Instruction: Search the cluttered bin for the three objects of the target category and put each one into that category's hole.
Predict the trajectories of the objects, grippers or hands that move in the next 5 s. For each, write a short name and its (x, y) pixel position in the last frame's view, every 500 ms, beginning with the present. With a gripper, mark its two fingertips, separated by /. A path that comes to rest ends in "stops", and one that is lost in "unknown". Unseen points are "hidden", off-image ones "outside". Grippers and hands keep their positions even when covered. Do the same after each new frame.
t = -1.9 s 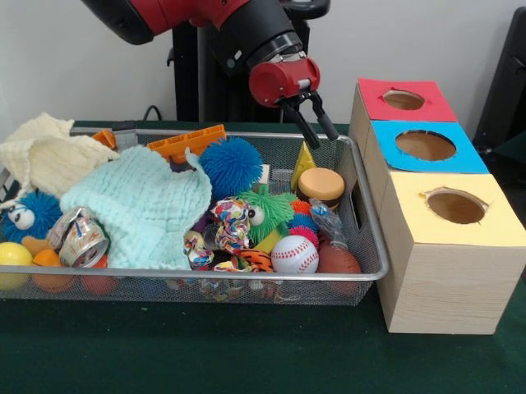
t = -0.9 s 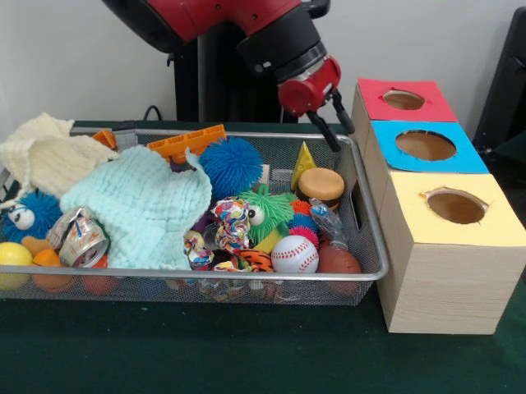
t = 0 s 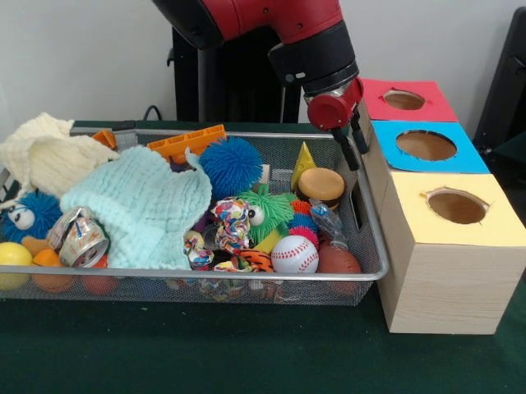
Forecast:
gripper: (364, 155)/(359, 167) (355, 166)/(349, 177) (341, 178)/(335, 189) (344, 197)/(337, 208) (336, 208)/(329, 219) (324, 213)/(316, 225) (320, 218)/(310, 230) (321, 221)/(309, 234) (319, 222)/(305, 237) (318, 223)/(304, 238) (318, 230)/(318, 230)

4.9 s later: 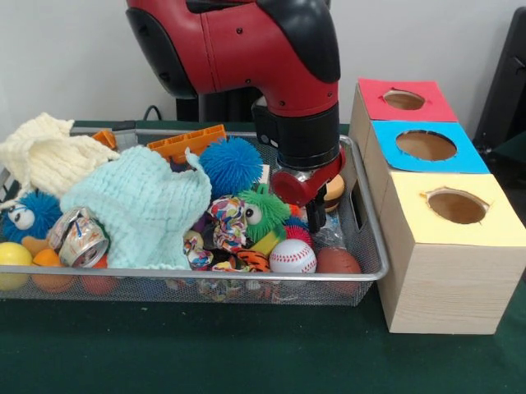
crushed clear plastic bottle: (326, 228) (326, 228) (326, 226) (325, 220) (321, 208) stops
toy hamburger: (321, 192) (321, 192) (322, 190) (323, 187) (323, 180) stops
gripper: (319, 230)/(319, 230) (319, 230)/(319, 230) (318, 228)/(318, 228) (313, 212)/(313, 212) (300, 184)/(300, 184) (291, 152)/(291, 152) (302, 149)/(302, 149) (348, 175)/(348, 175) (359, 186)/(359, 186) (349, 187)/(349, 187) (328, 196)/(328, 196)

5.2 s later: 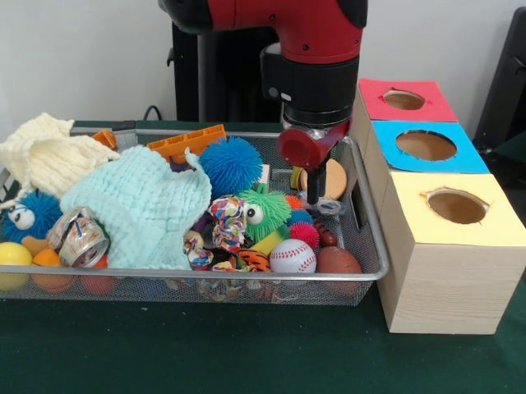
crushed clear plastic bottle: (321, 204) (321, 204) (321, 204) (321, 204) (323, 204) (323, 205) (321, 205) (319, 204) (312, 199) (302, 195) (299, 195)
gripper: (320, 199)/(320, 199) (318, 194)/(305, 210) (314, 196)/(301, 212) (326, 209)/(313, 225) (330, 212)/(318, 229) (340, 214)/(328, 232) (347, 216)/(336, 234) (346, 219)/(336, 237) (345, 224)/(336, 242) (333, 232)/(325, 249) (331, 237)/(326, 248)

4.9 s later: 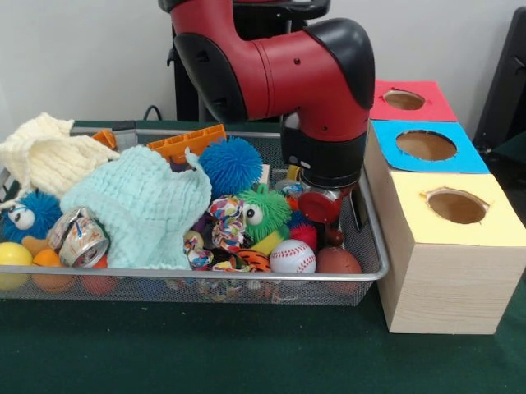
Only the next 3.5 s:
crushed clear plastic bottle: (299, 195) (300, 195) (300, 197) (302, 207) (296, 209) stops
brown toy sausage: (325, 234) (322, 234) (316, 228) (299, 204) (293, 183) (287, 165) (295, 163) (334, 161)
orange, blue and pink spiky toy: (298, 222) (298, 222) (295, 219) (282, 208) (284, 206) (292, 209) stops
green spiky ball with eye: (262, 213) (261, 213) (258, 213) (246, 213) (248, 217) (253, 218) stops
crumpled multicolored wrapper: (228, 223) (226, 225) (223, 227) (217, 231) stops
gripper: (331, 236)/(326, 249) (329, 238)/(326, 246) (326, 234)/(322, 242) (307, 203)/(301, 211) (304, 177)/(298, 184) (300, 163)/(292, 171) (312, 161)/(305, 170) (355, 160)/(351, 169)

